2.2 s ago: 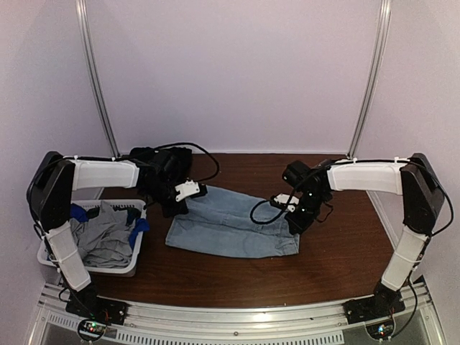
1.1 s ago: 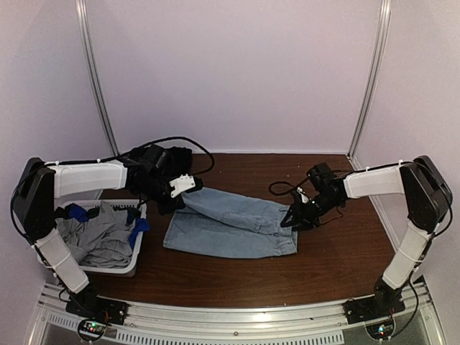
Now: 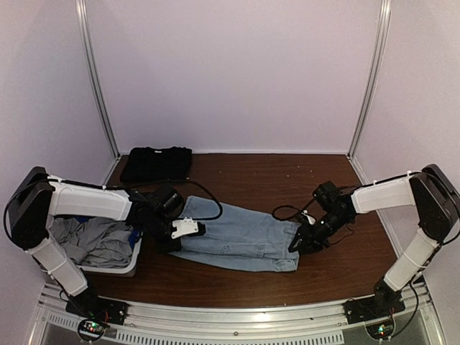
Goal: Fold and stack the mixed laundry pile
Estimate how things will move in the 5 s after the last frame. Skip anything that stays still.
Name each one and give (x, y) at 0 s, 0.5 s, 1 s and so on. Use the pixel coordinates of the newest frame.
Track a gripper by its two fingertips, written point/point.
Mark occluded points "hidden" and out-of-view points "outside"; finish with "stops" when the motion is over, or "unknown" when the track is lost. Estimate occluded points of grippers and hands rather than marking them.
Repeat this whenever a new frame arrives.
light blue denim garment: (234, 238) (230, 238) (230, 242) (231, 246) (230, 247) (230, 247) (245, 240) (258, 234) (259, 233) (249, 226) (249, 226)
robot's left gripper: (178, 244)/(179, 250) (182, 239)/(183, 241) (179, 229)/(179, 230) (173, 245)/(173, 246) (164, 179)/(183, 202) (186, 223)/(201, 242) (201, 221)/(215, 236) (210, 184)/(228, 195) (230, 248)/(240, 255) (203, 224)/(215, 231) (216, 241)/(229, 246)
robot's right gripper: (289, 251)/(295, 253) (289, 234)/(289, 234) (289, 229)/(290, 229) (284, 268)/(285, 268) (287, 222)/(297, 225) (273, 244)/(280, 244) (271, 278)/(277, 277) (263, 231)/(268, 231) (277, 258)/(283, 260) (263, 245)/(268, 247) (267, 234)/(273, 236)

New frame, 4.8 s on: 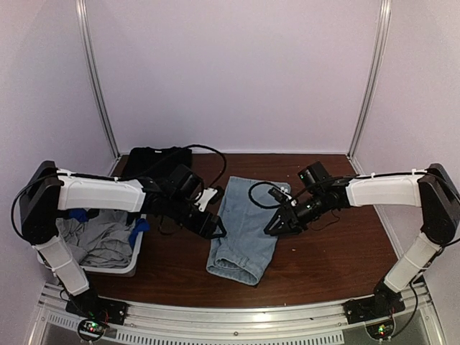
light blue denim garment: (249, 226) (249, 226) (245, 226) (244, 226) (244, 226) (244, 227) (245, 228) (246, 244) (243, 257) (240, 255) (238, 250)
robot's left gripper: (212, 229)/(225, 235) (214, 253)/(222, 255) (214, 244)/(214, 244) (196, 219)/(212, 239) (223, 250)/(217, 279) (223, 259)/(217, 277) (229, 265)/(229, 266) (221, 284)/(221, 285) (229, 277)/(229, 278) (235, 235)/(235, 237) (236, 219)/(235, 220)
robot's right gripper: (265, 232)/(270, 234) (272, 231)/(279, 233) (277, 221)/(283, 224) (266, 207)/(272, 210) (253, 215)/(259, 218) (240, 214)/(246, 217) (239, 230)/(245, 232) (255, 185)/(261, 187) (251, 217)/(256, 218) (244, 227)/(249, 227) (244, 227)/(249, 228)

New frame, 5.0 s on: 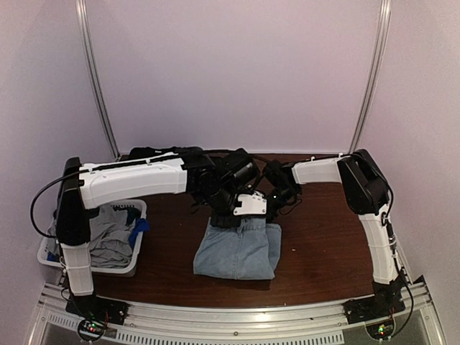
light blue denim garment: (238, 249) (238, 251) (239, 252) (239, 252) (238, 252) (237, 252) (236, 250) (233, 242) (232, 235) (231, 229) (231, 226)
robot's left gripper: (236, 219)/(236, 220) (240, 210)/(239, 223) (209, 189)/(220, 205) (218, 235)/(231, 239) (214, 235)/(228, 237) (223, 238)/(233, 238) (232, 237)/(233, 237) (226, 226)/(227, 226) (219, 215)/(226, 216) (188, 158)/(212, 159) (224, 233)/(241, 231)
robot's right gripper: (244, 227)/(249, 228) (253, 208)/(261, 211) (280, 184)/(288, 191) (268, 228)/(277, 236) (266, 244)/(270, 246) (266, 251)/(267, 252) (265, 246)/(266, 247) (258, 230)/(260, 230) (260, 218)/(266, 219) (278, 144)/(293, 150) (243, 210)/(252, 224)

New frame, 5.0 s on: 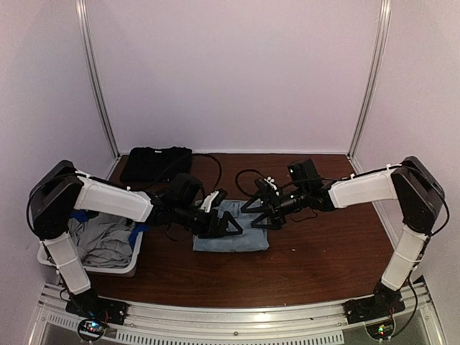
light blue denim garment: (231, 226) (231, 227) (231, 227) (232, 224) (245, 216) (245, 216) (247, 216) (249, 217) (253, 215) (253, 214) (249, 211)
robot's left gripper: (224, 234)/(241, 231) (215, 234)/(231, 229) (229, 205)/(244, 199) (213, 204)/(230, 197) (179, 186)/(200, 178) (170, 194)/(191, 184) (171, 199)/(192, 188) (175, 207)/(195, 196) (199, 208)/(215, 193) (217, 221)/(233, 204) (227, 220)/(238, 208)
robot's right gripper: (242, 211)/(251, 226) (251, 223)/(261, 236) (240, 180)/(248, 195) (247, 196)/(257, 209) (245, 166)/(257, 166) (211, 223)/(218, 218) (208, 240)/(215, 232) (219, 236)/(219, 235) (221, 219)/(221, 219) (221, 220)/(221, 220) (220, 224)/(220, 224)

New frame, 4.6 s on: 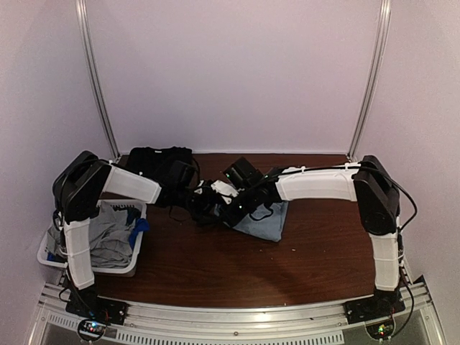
light blue denim garment: (253, 214) (248, 211) (234, 197) (206, 167) (190, 149) (180, 145) (171, 143) (166, 150) (162, 157) stops
robot's left gripper: (219, 220)/(234, 203) (229, 218)/(237, 208) (228, 191)/(228, 191) (188, 158)/(189, 158) (187, 140)/(188, 140) (179, 138)/(180, 138) (166, 135)/(167, 135) (155, 154)/(155, 154) (149, 153)/(154, 153) (120, 151)/(139, 153) (123, 141)/(142, 135)
robot's right gripper: (220, 220)/(221, 220) (219, 225)/(220, 225) (225, 216)/(236, 206) (245, 210)/(258, 201) (244, 210)/(258, 202) (242, 211)/(256, 203) (242, 212)/(256, 204) (242, 214)/(256, 206) (241, 215)/(256, 207) (247, 212)/(267, 203) (269, 195)/(292, 188)

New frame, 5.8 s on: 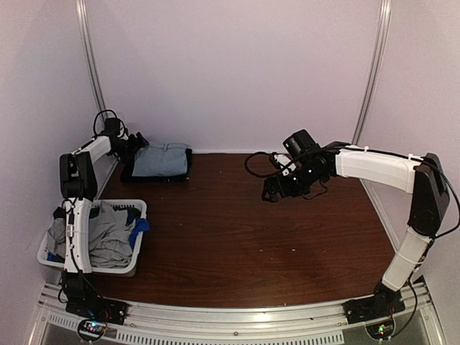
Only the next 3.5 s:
robot's left gripper: (136, 157)/(149, 144) (147, 142)/(154, 134) (125, 148)/(138, 138) (131, 140)/(143, 136) (144, 154)/(155, 150) (147, 149)/(148, 149) (140, 151)/(146, 148) (126, 147)/(143, 142)

